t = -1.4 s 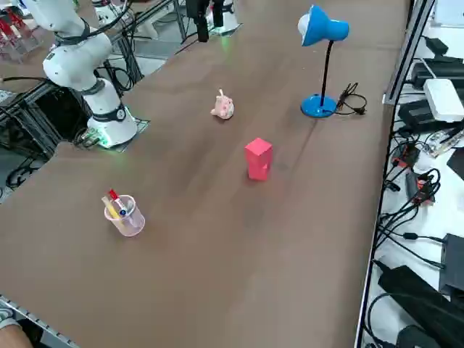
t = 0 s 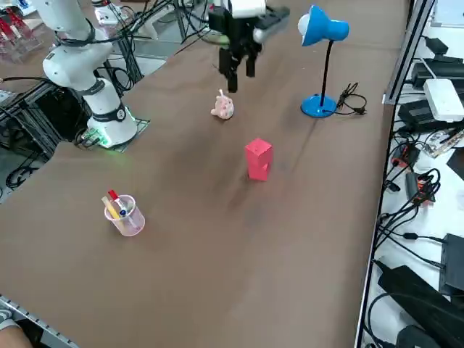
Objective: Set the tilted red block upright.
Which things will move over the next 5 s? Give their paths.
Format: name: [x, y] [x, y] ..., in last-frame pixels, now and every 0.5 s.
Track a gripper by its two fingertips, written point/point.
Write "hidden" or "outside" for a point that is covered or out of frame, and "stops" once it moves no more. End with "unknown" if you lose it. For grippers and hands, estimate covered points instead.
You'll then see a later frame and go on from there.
gripper: [233, 91]/[251, 77] [242, 119]/[259, 104] [247, 134]/[266, 119] [250, 145]/[268, 130] [250, 150]/[268, 135] [251, 153]/[269, 138] [250, 155]/[268, 141] [250, 157]/[268, 143] [250, 159]/[268, 145] [254, 158]/[267, 146] [253, 147]/[264, 135]

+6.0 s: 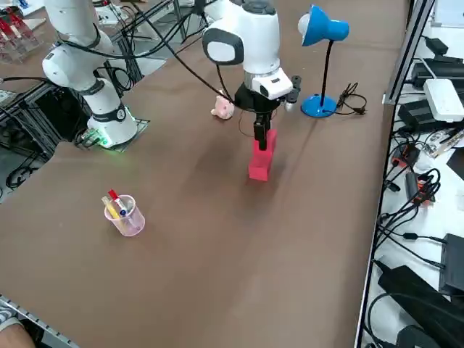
red block: [265, 143] [262, 148] [261, 151] stops
gripper: [263, 149]/[267, 135] [262, 154]/[265, 141] [259, 157]/[262, 143] [258, 157]/[261, 144] [258, 158]/[261, 144] [258, 159]/[261, 145] [258, 159]/[261, 146] [258, 159]/[261, 146] [258, 160]/[261, 145] [258, 160]/[262, 141] [259, 155]/[264, 136]

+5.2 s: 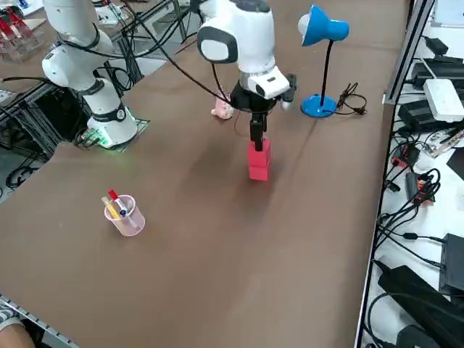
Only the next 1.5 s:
gripper: [259, 149]/[264, 130] [259, 130]/[264, 111] [248, 87]/[254, 70] [226, 49]/[238, 33]

